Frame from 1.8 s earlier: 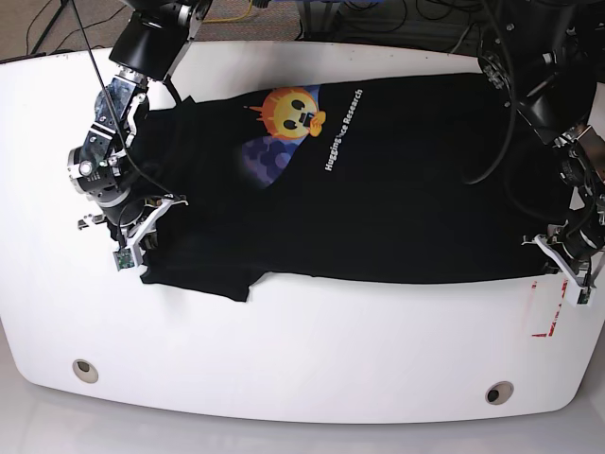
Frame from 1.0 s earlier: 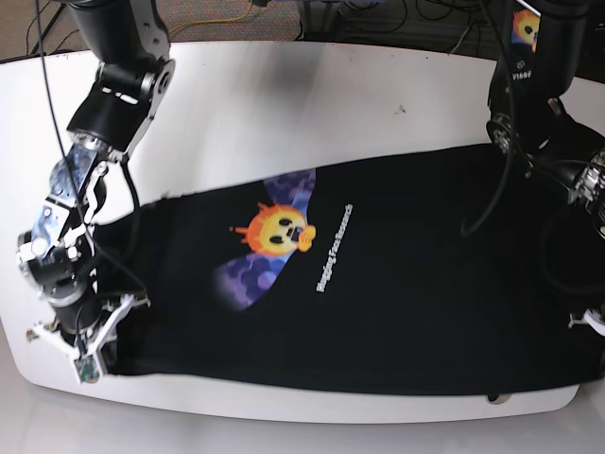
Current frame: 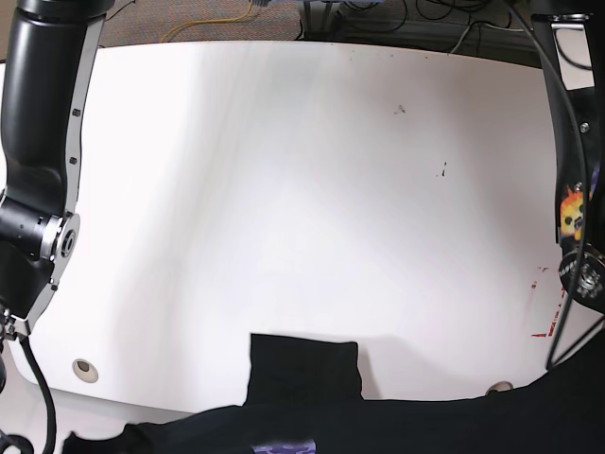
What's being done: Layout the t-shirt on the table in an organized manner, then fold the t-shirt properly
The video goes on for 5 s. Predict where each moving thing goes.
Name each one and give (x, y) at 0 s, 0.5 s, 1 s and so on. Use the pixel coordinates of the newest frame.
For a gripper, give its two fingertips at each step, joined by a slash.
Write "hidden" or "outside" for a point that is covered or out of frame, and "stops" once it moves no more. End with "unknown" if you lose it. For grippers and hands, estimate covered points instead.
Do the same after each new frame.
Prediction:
black t-shirt: (345, 435) (340, 421) (317, 323) (324, 280) (331, 236) (338, 207) (343, 198) (348, 189) (348, 183) stops
robot's left gripper: outside outside (591, 341)/(589, 341) (579, 220)/(577, 219) (569, 170)/(567, 170) (556, 131)/(555, 130) (548, 89)/(547, 89) (552, 82)/(548, 81) (572, 84)/(535, 75) (583, 107)/(547, 100) (603, 136)/(567, 131)
robot's right gripper: outside outside (52, 296)/(49, 297) (96, 214)/(93, 215) (109, 175)/(106, 176) (117, 152)/(114, 153) (121, 151)/(118, 152) (127, 146)/(113, 150) (141, 140)/(95, 155) (156, 171)/(107, 185) (151, 221)/(103, 231)

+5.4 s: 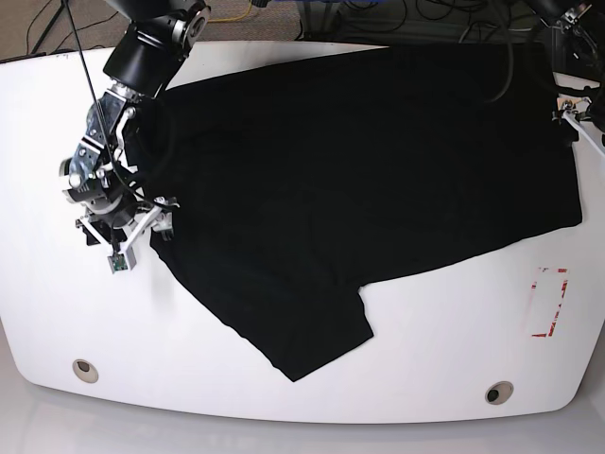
black t-shirt: (348, 182) (348, 182) (348, 182) (349, 182) (339, 182) (326, 183) (304, 180) (296, 181) (291, 184) stops
robot's left gripper: (601, 154)/(565, 152) (583, 181)/(548, 180) (589, 189)/(554, 188) (588, 189)/(554, 188) (586, 183)/(552, 182) (584, 181)/(550, 180) (563, 190)/(528, 184) (554, 205)/(519, 199) (544, 238)/(511, 236) (535, 260)/(505, 264) (507, 266)/(478, 269)
robot's right gripper: (169, 243)/(130, 248) (181, 267)/(148, 267) (189, 272)/(159, 269) (216, 270)/(190, 272) (193, 268)/(191, 268) (159, 254)/(157, 254) (134, 240)/(132, 240) (121, 237)/(120, 237) (122, 242)/(120, 242) (130, 244)/(128, 244) (129, 245)/(128, 244)

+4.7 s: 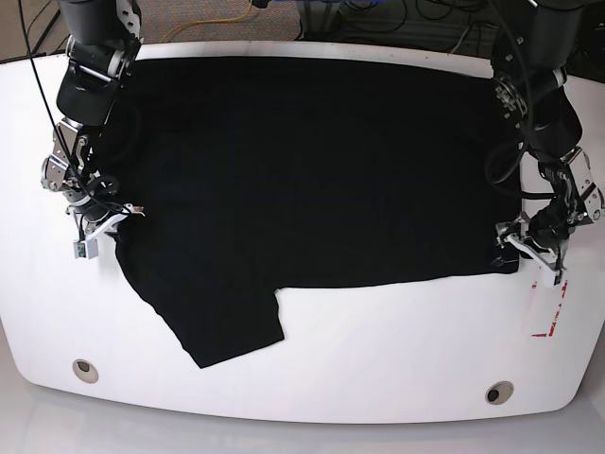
robot's left gripper: (524, 262)/(495, 266) (508, 268)/(479, 272) (511, 266)/(489, 270) (493, 266)/(492, 266) (489, 265)/(488, 265) (489, 262)/(488, 262) (488, 261)/(488, 262) (493, 256)/(492, 256) (488, 256)/(488, 256) stops
robot's right gripper: (129, 244)/(128, 244) (128, 245)/(127, 244) (124, 247)/(122, 247) (117, 254)/(114, 254) (117, 260)/(89, 257) (129, 295)/(103, 289) (137, 300)/(113, 293) (140, 278)/(116, 272) (155, 285)/(130, 278) (145, 282)/(143, 282) (135, 286)/(134, 286)

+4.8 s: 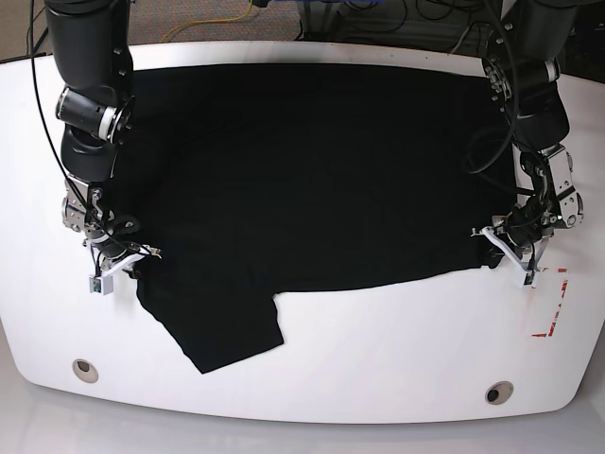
robot's left gripper: (488, 256)/(487, 256) (488, 256)/(487, 256) (488, 256)/(487, 256) (488, 256)/(487, 256) (488, 256)/(487, 256) (488, 256)/(487, 256) (488, 254)/(487, 254) (488, 254)/(488, 254) (489, 255)/(488, 255) (489, 262)/(488, 262) (501, 278)/(501, 278)
robot's right gripper: (142, 282)/(140, 281) (133, 274)/(130, 274) (142, 268)/(111, 267) (118, 280)/(85, 268) (130, 283)/(97, 270) (152, 290)/(119, 279) (157, 288)/(141, 286) (138, 289)/(137, 289) (135, 289)/(134, 289) (126, 294)/(125, 294) (129, 293)/(127, 293)

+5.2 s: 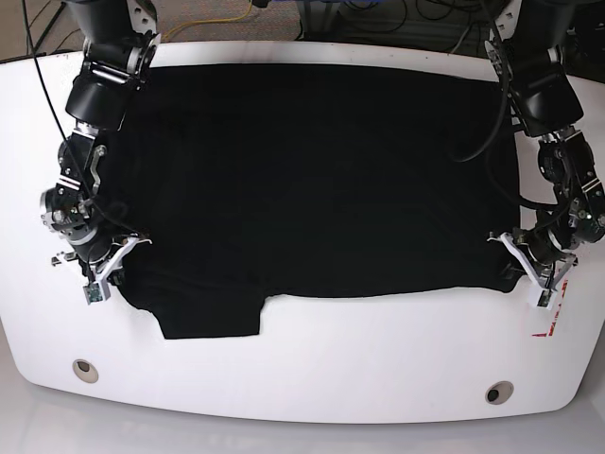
black t-shirt: (291, 191) (290, 177) (289, 163) (288, 147) (282, 135) (280, 128) stops
robot's left gripper: (503, 279)/(502, 279) (500, 256)/(500, 256) (512, 243)/(512, 243) (511, 216)/(510, 216) (507, 180)/(507, 179) (509, 167)/(508, 166) (513, 166)/(513, 166) (520, 158)/(511, 154) (533, 161)/(498, 143) (527, 186)/(490, 165) (487, 150)/(481, 147)
robot's right gripper: (121, 288)/(119, 288) (104, 261)/(102, 262) (86, 236)/(85, 237) (88, 207)/(86, 208) (97, 180)/(95, 181) (83, 168)/(81, 168) (86, 163)/(84, 164) (88, 158)/(84, 159) (108, 150)/(60, 160) (99, 177)/(58, 181) (111, 159)/(108, 160)

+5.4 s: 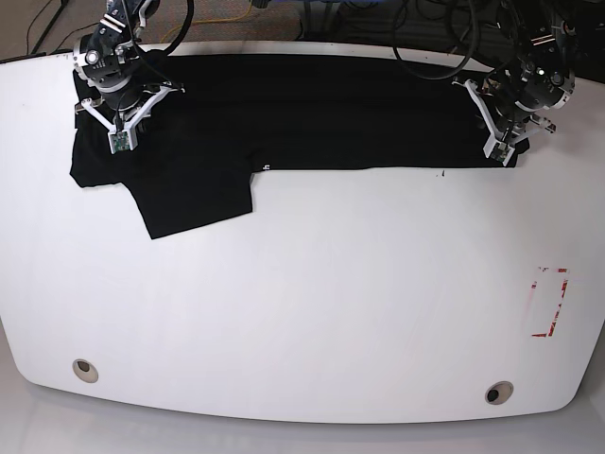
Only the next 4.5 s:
black t-shirt: (280, 124) (277, 148) (273, 167) stops
robot's left gripper: (483, 131)/(477, 128) (481, 158)/(476, 155) (478, 177)/(473, 175) (492, 181)/(476, 175) (495, 199)/(475, 190) (499, 207)/(477, 198) (499, 199)/(478, 189) stops
robot's right gripper: (143, 128)/(142, 128) (141, 151)/(140, 151) (134, 173)/(133, 174) (115, 192)/(102, 194) (130, 232)/(84, 237) (160, 248)/(127, 251) (177, 250)/(145, 254) (181, 252)/(162, 255) (170, 257)/(169, 257) (158, 256)/(157, 257)

